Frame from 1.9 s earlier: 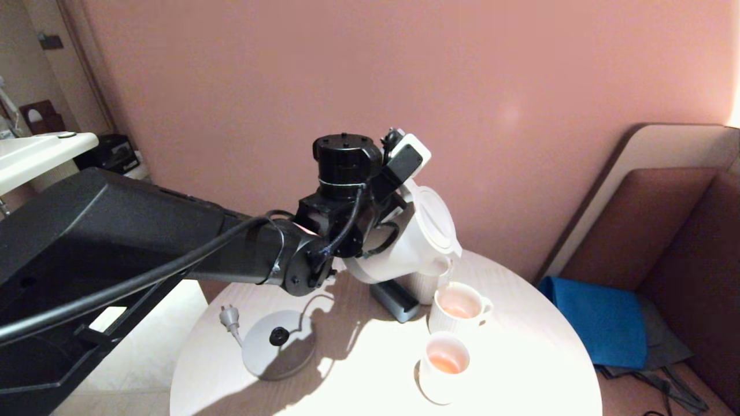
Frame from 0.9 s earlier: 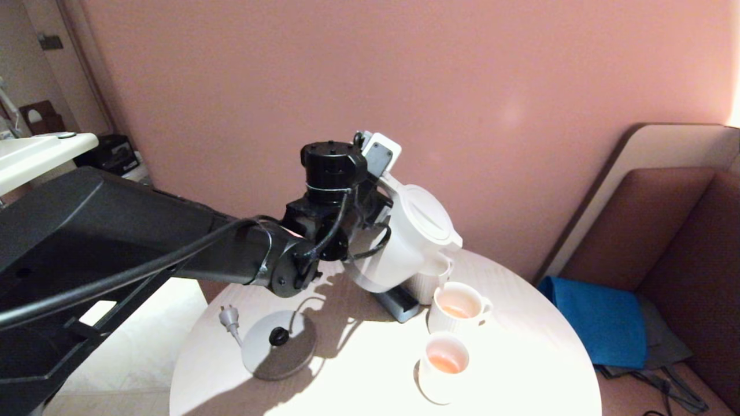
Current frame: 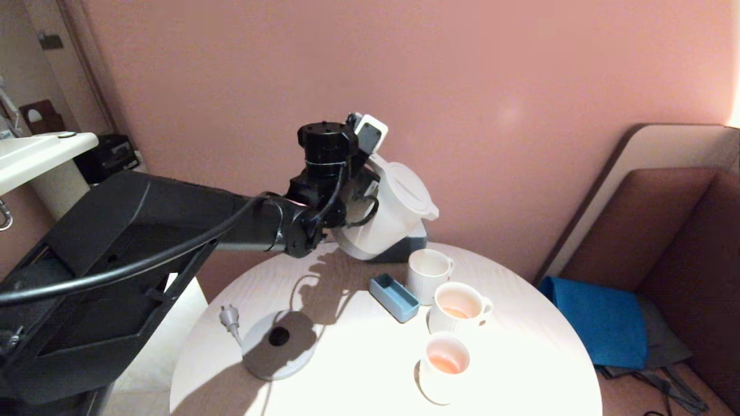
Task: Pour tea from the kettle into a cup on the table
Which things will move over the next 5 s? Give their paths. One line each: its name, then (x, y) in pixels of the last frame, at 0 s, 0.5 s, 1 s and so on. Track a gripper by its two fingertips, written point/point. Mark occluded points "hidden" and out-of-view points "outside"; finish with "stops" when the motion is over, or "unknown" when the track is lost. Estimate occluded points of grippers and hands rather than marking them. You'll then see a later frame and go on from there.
white electric kettle: (383, 211) (386, 217) (383, 221) (385, 227) (379, 233) (377, 231) (380, 227) (381, 225) stops
robot's left gripper: (365, 133)/(373, 138) (369, 140)/(378, 145) (369, 146)/(377, 151) (369, 152)/(377, 158) (369, 162)/(376, 167) (370, 155)/(377, 161) (370, 150)/(377, 156) (370, 146)/(377, 152) stops

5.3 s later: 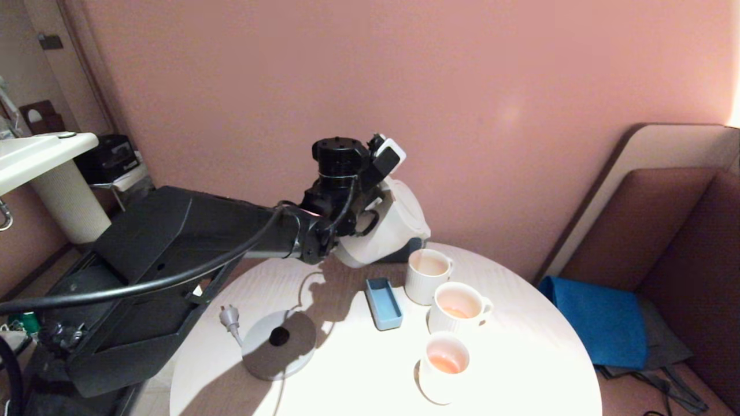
white electric kettle: (379, 221) (382, 222) (382, 222) (382, 222) (382, 222) (383, 222) (384, 223) (385, 224) (387, 227) (380, 228) (363, 233)
robot's left gripper: (373, 143)/(379, 150) (376, 141)/(383, 148) (379, 141)/(386, 148) (380, 140)/(386, 147) (381, 140)/(387, 147) (383, 140)/(389, 147) (384, 139)/(390, 147) (384, 140)/(390, 147) (375, 148)/(382, 154) (363, 153)/(371, 158) (337, 161)/(346, 165)

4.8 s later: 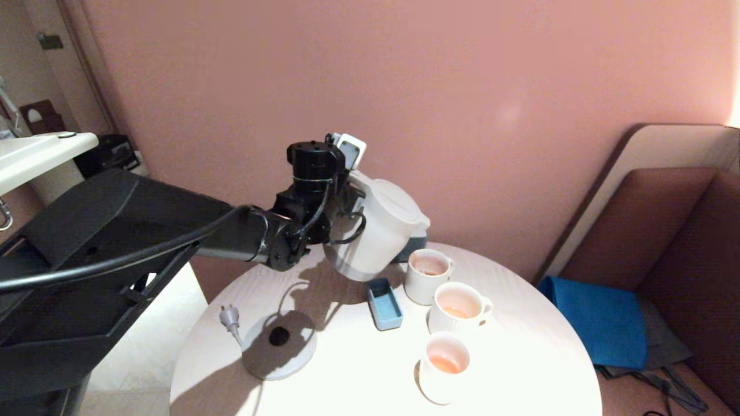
white electric kettle: (373, 228) (347, 241) (298, 275) (251, 283) (241, 286) (258, 300) (267, 301) (273, 303) (271, 304) (270, 309) (268, 313)
robot's left gripper: (350, 157)/(359, 161) (309, 167)/(319, 170) (242, 199)/(254, 199) (179, 232)/(191, 229) (175, 238)/(187, 235) (206, 251)/(217, 248) (217, 256)/(227, 254) (224, 260)/(234, 258) (225, 268)/(234, 266) (219, 268)/(229, 266) (222, 277)/(231, 275)

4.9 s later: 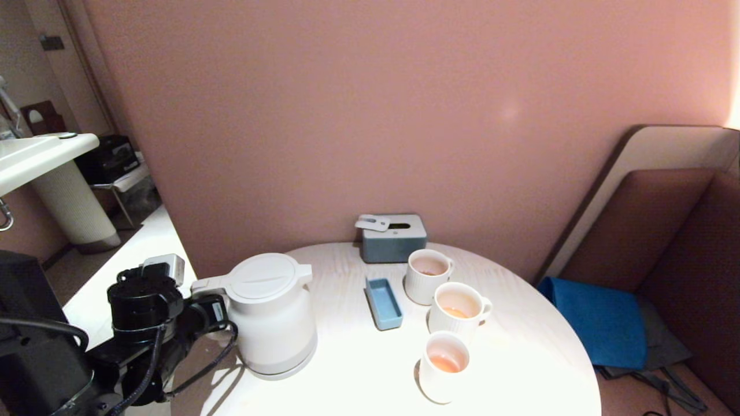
robot's left gripper: (219, 279)/(229, 277) (228, 280)/(238, 278) (227, 280)/(236, 279) (224, 282)/(234, 281) (212, 289)/(239, 287) (187, 285)/(234, 280) (163, 298)/(220, 293) (103, 282)/(177, 274) outside/(29, 278) outside outside

